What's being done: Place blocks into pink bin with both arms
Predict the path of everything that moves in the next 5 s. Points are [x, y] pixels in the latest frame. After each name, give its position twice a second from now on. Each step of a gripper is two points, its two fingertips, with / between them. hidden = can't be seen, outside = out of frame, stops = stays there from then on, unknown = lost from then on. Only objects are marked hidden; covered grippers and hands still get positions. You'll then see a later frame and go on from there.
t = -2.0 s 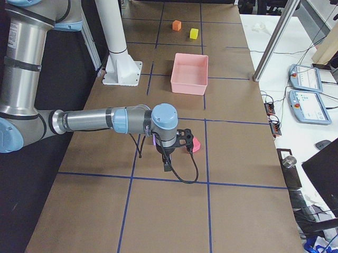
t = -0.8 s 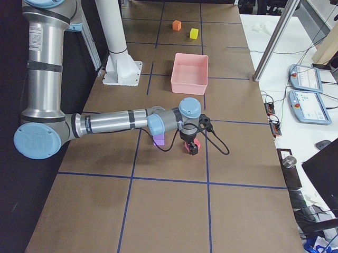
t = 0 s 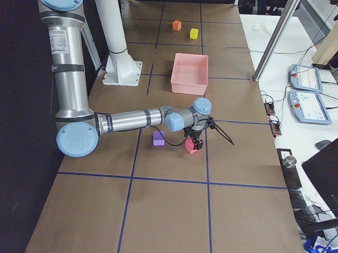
red block: [192, 146] [192, 146] [194, 140] [200, 121] [205, 101] [204, 90] [198, 83] [191, 76] hidden hidden hidden
robot's left gripper: outside outside outside outside outside outside outside outside [199, 1]/[194, 5] [196, 15]/[192, 19] [196, 27]/[193, 31]
robot's right gripper: [186, 136]/[194, 149] [186, 140]/[194, 151] [188, 142]/[194, 150] [193, 129]/[198, 137] [204, 97]/[206, 105] [200, 72]/[199, 79] [190, 62]/[188, 68] [189, 61]/[186, 69] [198, 68]/[198, 77] [208, 90]/[212, 102] [208, 113]/[216, 127]

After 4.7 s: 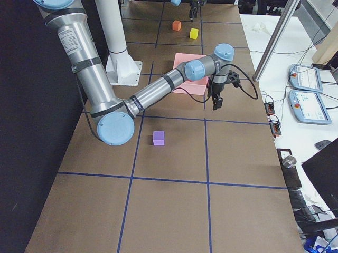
yellow block: [194, 34] [194, 34] [194, 35] [194, 36] [195, 40] [197, 43] [194, 50] [189, 58] [185, 64] stops
robot's left gripper: [195, 20]/[192, 24] [196, 29]/[193, 34] [194, 33]/[191, 37] [193, 36]/[192, 38] [200, 35]/[198, 38] [201, 38]/[201, 41] [192, 51]/[192, 56] stops
robot's right gripper: [209, 101]/[216, 114] [206, 117]/[215, 132] [205, 120]/[213, 135] [203, 122]/[212, 137] [195, 128]/[204, 143] [189, 131]/[197, 147] [187, 130]/[193, 145] [177, 129]/[181, 144] [171, 127]/[172, 141] [166, 130]/[167, 143] [163, 131]/[163, 144]

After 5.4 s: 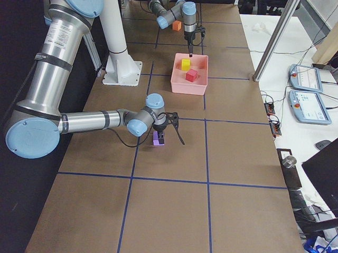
purple block: [158, 138] [159, 137] [159, 136] [165, 124] [174, 107] [178, 84] [184, 70] [192, 81] [195, 85] stops
robot's left gripper: [190, 50]/[191, 57] [190, 50]/[191, 57] [189, 50]/[189, 57] [190, 43]/[187, 49] [192, 30]/[187, 35] [191, 21]/[185, 25] [186, 17]/[180, 21] [183, 18]/[177, 21] [182, 19]/[177, 23] [181, 19]/[177, 23] [179, 21]/[175, 24]
robot's right gripper: [162, 130]/[163, 143] [159, 132]/[159, 144] [157, 134]/[158, 142] [161, 124]/[162, 132] [172, 103]/[172, 112] [181, 72]/[180, 80] [179, 65]/[177, 71] [179, 64]/[177, 73] [182, 66]/[180, 76] stops

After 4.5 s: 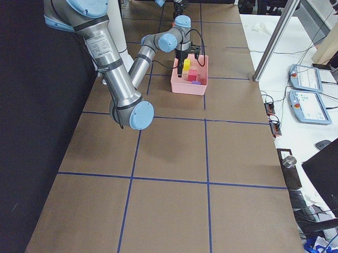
orange block: [176, 25] hidden hidden hidden hidden hidden hidden hidden [187, 58] [180, 72] [180, 73]
robot's left gripper: [181, 19]/[176, 23] [179, 21]/[175, 24] [179, 23]/[174, 26] [178, 26]/[174, 29] [178, 28]/[176, 30] [185, 29]/[183, 31] [194, 32]/[193, 34] [191, 48]/[191, 51] [188, 57]/[188, 63] [188, 55]/[188, 61] [196, 42]/[194, 48]
robot's right gripper: [181, 68]/[180, 77] [181, 68]/[180, 77] [181, 69]/[180, 79] [181, 70]/[179, 79] [181, 70]/[180, 79] [184, 76]/[184, 86] [186, 91]/[190, 103] [181, 113]/[188, 126] [171, 127]/[178, 142] [160, 138]/[165, 154] [149, 149]/[152, 166]

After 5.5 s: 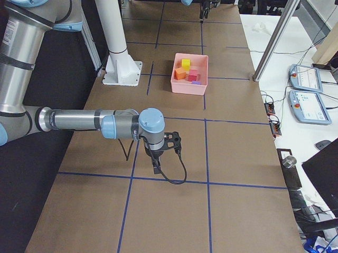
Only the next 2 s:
robot's left gripper: [206, 18]/[202, 23] [198, 1]/[195, 5] outside outside outside
robot's right gripper: [155, 153]/[158, 171] [160, 151]/[163, 169] stops

